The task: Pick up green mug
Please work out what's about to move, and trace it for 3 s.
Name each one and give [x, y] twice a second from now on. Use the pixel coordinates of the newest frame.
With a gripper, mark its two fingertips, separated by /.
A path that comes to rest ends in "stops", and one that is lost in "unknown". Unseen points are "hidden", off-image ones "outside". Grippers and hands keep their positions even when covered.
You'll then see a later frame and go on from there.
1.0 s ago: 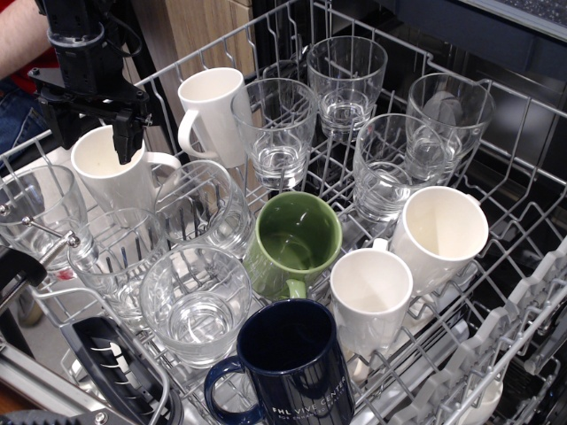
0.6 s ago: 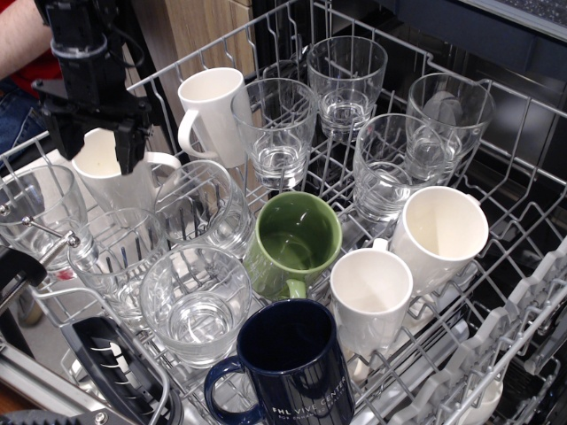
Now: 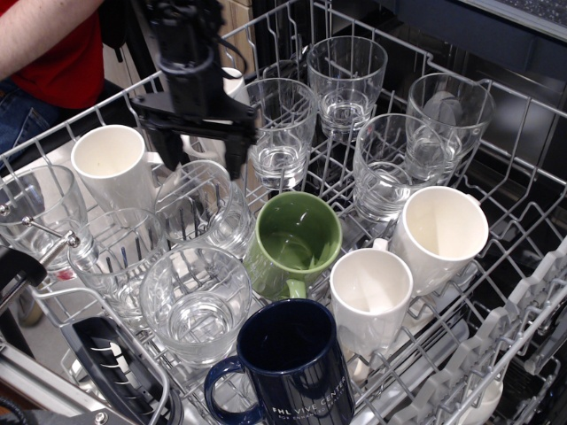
green mug: [291, 248] [291, 248] [291, 248] [291, 248] [289, 246] [287, 230] [289, 182]
black robot gripper: [173, 170]/[234, 179] [208, 200]/[271, 211] [228, 225]/[289, 233] [232, 229]/[284, 235] [242, 236]/[265, 239] [238, 221]/[261, 219] [233, 174]/[256, 165]

